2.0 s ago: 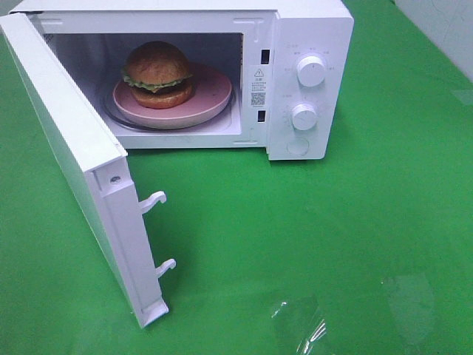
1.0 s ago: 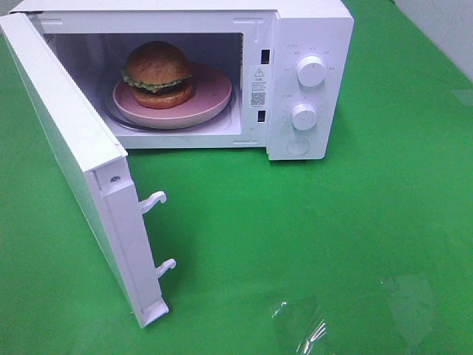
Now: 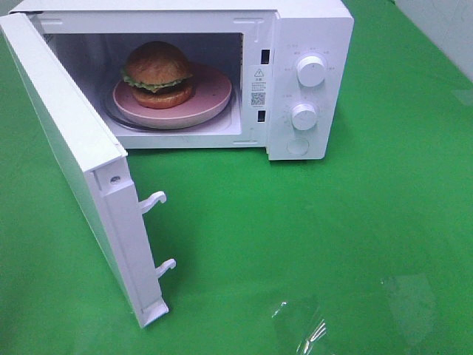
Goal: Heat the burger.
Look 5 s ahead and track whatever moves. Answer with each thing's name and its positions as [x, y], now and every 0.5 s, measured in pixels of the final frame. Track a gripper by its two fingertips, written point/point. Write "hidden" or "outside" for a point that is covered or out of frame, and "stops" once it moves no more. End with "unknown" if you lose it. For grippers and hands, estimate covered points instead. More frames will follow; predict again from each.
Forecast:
white microwave door: [79, 153] [79, 153] [79, 153] [79, 153] [79, 153] [83, 151] [137, 119] [152, 96] [152, 93] stops
left gripper: outside outside outside outside outside [33, 112]/[47, 156] [91, 104]/[107, 147] [141, 93]/[164, 129] [178, 83]/[202, 116] [215, 74]/[240, 103] [214, 69]/[240, 92]

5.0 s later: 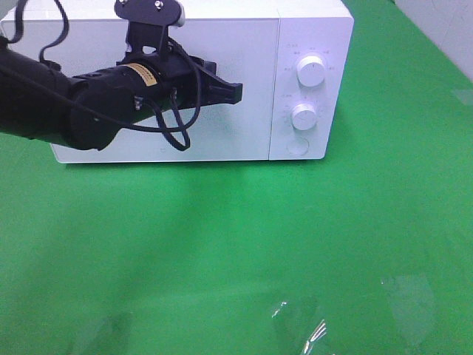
left gripper: [214, 69]/[240, 92] [205, 148]/[204, 157] [160, 176]/[160, 186] outside outside outside outside outside outside outside outside

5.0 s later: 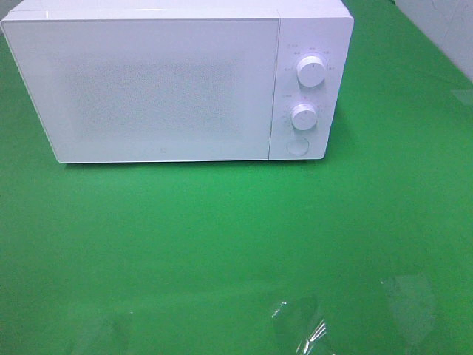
right gripper: outside outside outside [449, 102]/[453, 79] [411, 134]/[418, 100] [350, 143]/[376, 123] [304, 131]/[350, 132] [282, 127]/[331, 125] [274, 126]/[330, 124] [270, 125]/[328, 122] [274, 123]/[327, 121]

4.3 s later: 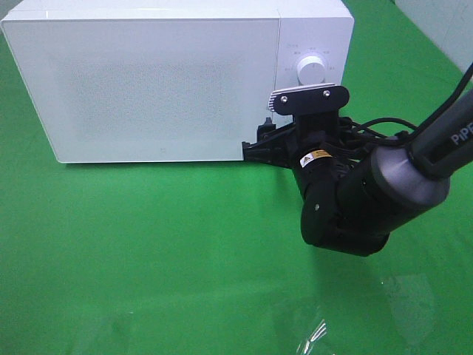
right gripper: [269, 126]/[329, 123] [273, 124]/[328, 121] [276, 122]/[326, 120] [280, 120]/[325, 119] [284, 119]/[321, 118] [289, 117]/[318, 117] [294, 114]/[314, 120] [300, 109]/[308, 125] [305, 104]/[302, 129] [293, 102]/[296, 134] [280, 100]/[290, 139]

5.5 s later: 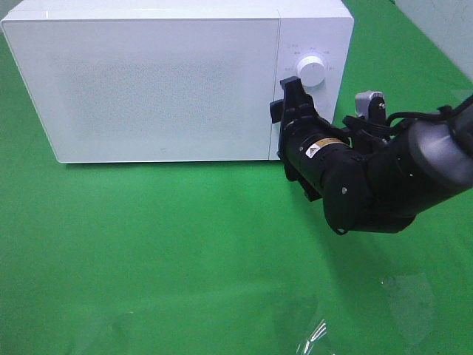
right gripper: [276, 109]/[287, 151] [241, 114]/[245, 141] [294, 157]/[300, 175] [353, 195]/[360, 209] outside outside outside outside outside outside outside

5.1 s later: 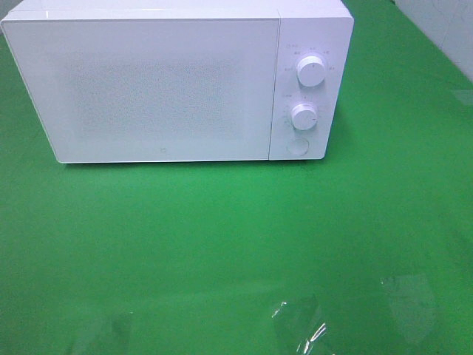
right gripper: outside outside [412, 133]/[411, 102] [359, 161]/[368, 129] [314, 165]/[343, 148] [297, 142]/[334, 152] [304, 136]/[311, 166] [314, 166]/[320, 192] [320, 160]/[324, 181] [306, 156]/[308, 167] [298, 147]/[299, 154]

